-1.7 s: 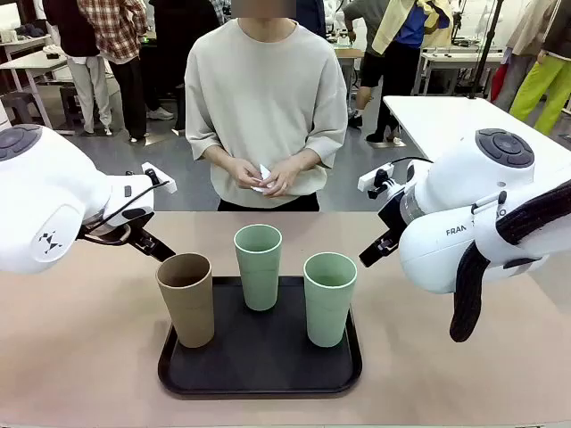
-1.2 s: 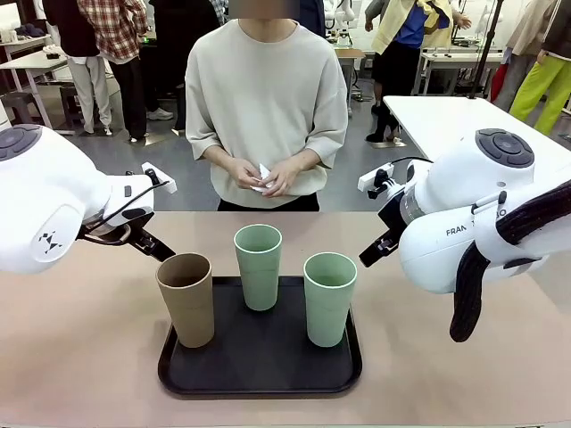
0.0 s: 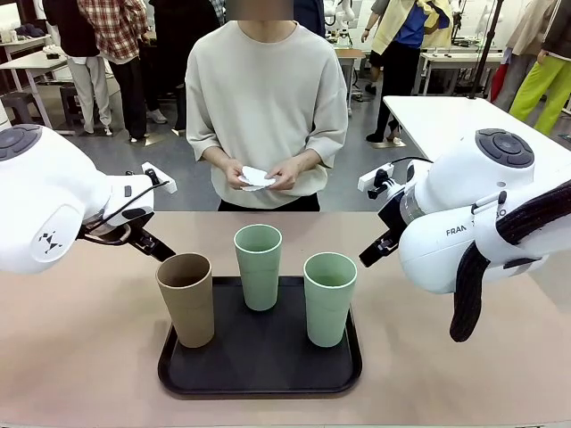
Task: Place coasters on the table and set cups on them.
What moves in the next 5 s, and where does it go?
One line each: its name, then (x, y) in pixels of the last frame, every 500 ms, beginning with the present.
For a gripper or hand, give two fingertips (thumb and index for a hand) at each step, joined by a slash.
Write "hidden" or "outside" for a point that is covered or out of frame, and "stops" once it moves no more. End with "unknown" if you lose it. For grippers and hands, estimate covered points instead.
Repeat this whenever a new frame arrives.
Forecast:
white paper coaster: (258, 177) (259, 177) (262, 178) (266, 178) (266, 179) (264, 181) (287, 188) (309, 196) (341, 208) (412, 242) (426, 249)
hand on the left: (243, 176)/(249, 185) (245, 176)/(251, 185) (248, 178)/(255, 186) (252, 179)/(258, 187) (252, 179)/(257, 188) (249, 181)/(253, 190) (251, 181)/(255, 190) (253, 182)/(257, 189) (254, 182)/(257, 189) (247, 181)/(250, 188) (242, 180)/(247, 187)
hand on the right: (267, 176)/(269, 187) (270, 176)/(273, 184) (274, 177)/(276, 184) (278, 177)/(279, 185) (277, 178)/(279, 187) (273, 181)/(277, 189) (297, 187)/(300, 195) (320, 192)/(324, 201) (351, 202)/(356, 208) (411, 226)/(424, 225) (302, 189)/(301, 203)
robot's left gripper: (171, 261)/(142, 241) (107, 238)/(76, 215) (69, 272)/(43, 249) (51, 258)/(52, 257) outside/(13, 236) outside outside stops
robot's right gripper: (396, 239)/(366, 259) (466, 207)/(431, 227) (502, 235)/(468, 255) (522, 260)/(505, 253) (565, 253)/outside outside stops

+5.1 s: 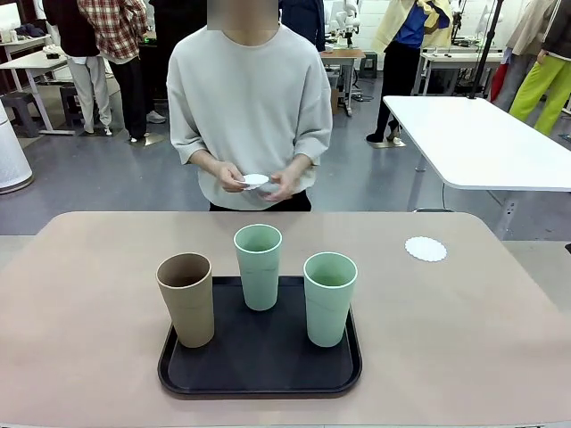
hand on the left: (242, 180)/(246, 187) (236, 183)/(240, 189) (239, 182)/(243, 188) (248, 179)/(251, 185) (254, 177)/(257, 184) (253, 177)/(257, 184) (253, 177)/(257, 184) stops
hand on the right: (271, 178)/(267, 197) (252, 182)/(252, 190) (256, 179)/(255, 185) (264, 177)/(264, 183) (269, 176)/(271, 183) stops
robot's right gripper: outside (551, 229)/(560, 196) (463, 224)/(466, 236) (457, 230)/(463, 247) (450, 237)/(461, 262) (415, 262)/(437, 300) (380, 269)/(392, 302) (382, 268)/(393, 301) (364, 274)/(374, 307) (354, 279)/(363, 311) (344, 281)/(355, 313)

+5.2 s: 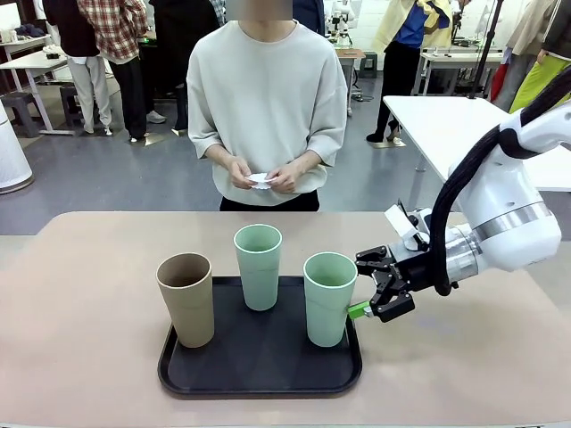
light green cup: (328, 299) (322, 298) (320, 297) (318, 297) (316, 299) (328, 274) (352, 227) (390, 173) (413, 164) (420, 161) (432, 168)
robot's right gripper: (339, 280)/(349, 313) (322, 286)/(332, 319) (313, 285)/(323, 317) (311, 291)/(320, 322) (303, 314)/(305, 318) (305, 295)/(319, 322) (337, 223)/(346, 251) (378, 177)/(386, 194) (397, 171)/(404, 184) (397, 170)/(404, 183) (428, 168)/(432, 183)

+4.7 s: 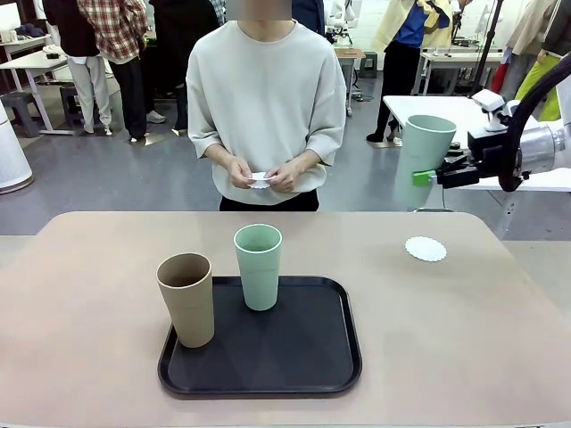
light green cup: (422, 160) (438, 173) (445, 178) (445, 179) (447, 198) (441, 205) (435, 213) (433, 217) stops
robot's right gripper: (408, 165)/(413, 179) (433, 176)/(438, 191) (433, 179)/(439, 194) (435, 182)/(440, 196) (436, 200)/(442, 214) (424, 215)/(429, 229) (423, 216)/(428, 230) (423, 218)/(428, 232) (425, 220)/(431, 234) (433, 218)/(440, 233) (463, 202)/(465, 219)

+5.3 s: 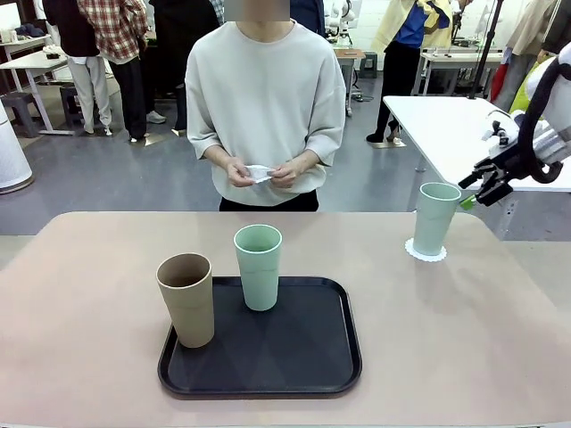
white paper coaster: (259, 170) (260, 173) (260, 172) (260, 172) (260, 173) (260, 174) (260, 175) (259, 175) (259, 176) (262, 202) (266, 228)
hand on the right: (274, 169)/(269, 175) (272, 172)/(273, 179) (271, 173)/(272, 180) (271, 174)/(273, 180) (270, 174)/(272, 181) (268, 175)/(272, 182) (267, 175)/(271, 183) (267, 176)/(270, 183) (266, 177)/(269, 183) (270, 199)/(275, 207) (275, 222)/(281, 232)
robot's right gripper: (462, 187)/(463, 206) (442, 192)/(450, 224) (448, 192)/(457, 227) (447, 189)/(456, 225) (447, 189)/(456, 225) (466, 222)/(474, 251) (519, 219)/(503, 240) (513, 207)/(491, 226) (507, 212)/(508, 195) (552, 189)/outside outside

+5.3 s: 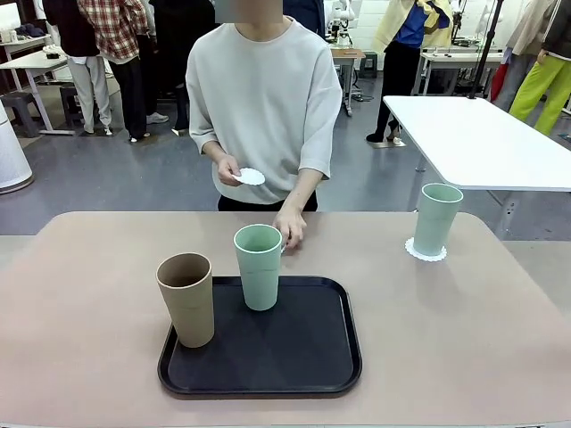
white paper coaster: (249, 177) (253, 180) (248, 180) (251, 179) (260, 176) (276, 171) (276, 170) (270, 171) stops
hand on the left: (239, 174)/(240, 183) (244, 178)/(245, 186) (239, 181)/(241, 188) (243, 179)/(244, 186) (252, 176)/(252, 183) (268, 171)/(268, 178) (268, 169)/(269, 176) (262, 170)/(263, 177) (260, 170)/(260, 176) stops
hand on the right: (277, 235)/(285, 247) (264, 190)/(270, 199) (257, 181)/(260, 188) (261, 179)/(264, 186) (268, 175)/(272, 182) (283, 169)/(287, 176) (283, 168)/(287, 175) (277, 169)/(281, 176) (275, 169)/(279, 176) stops
robot's right gripper: outside outside outside outside outside outside (569, 237)/outside (474, 238)/(475, 216) (412, 258)/(416, 265) (405, 259)/(409, 266) (365, 244)/(366, 262)

